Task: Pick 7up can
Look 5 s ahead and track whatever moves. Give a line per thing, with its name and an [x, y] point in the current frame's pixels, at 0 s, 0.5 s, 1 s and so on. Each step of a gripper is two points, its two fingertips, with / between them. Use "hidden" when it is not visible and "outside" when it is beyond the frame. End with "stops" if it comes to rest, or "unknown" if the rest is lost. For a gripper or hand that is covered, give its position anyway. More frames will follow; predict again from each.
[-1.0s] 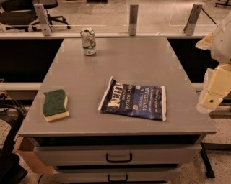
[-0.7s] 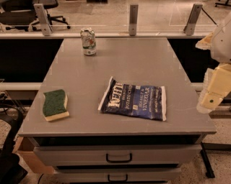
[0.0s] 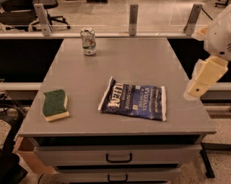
robot gripper: [188, 97]/[188, 89] [161, 80]/[164, 73] [135, 64]/[139, 57] [129, 56]/[135, 49] [127, 54]/[132, 48] [108, 47]/[113, 41] [91, 40]/[97, 35] [84, 37]/[90, 32] [79, 35]/[85, 31] [73, 37]/[80, 32] [67, 41]/[74, 35]

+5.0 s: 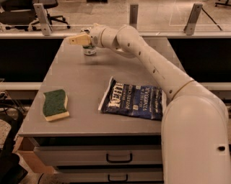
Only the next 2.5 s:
7up can: [88, 42] [83, 42] [80, 43] [79, 43] [78, 36] [76, 28]
robot gripper: [67, 41]/[74, 35] [66, 38]/[73, 33] [68, 37]/[73, 32] [68, 37]/[72, 32] [66, 29]/[71, 24] [64, 20]/[69, 17]

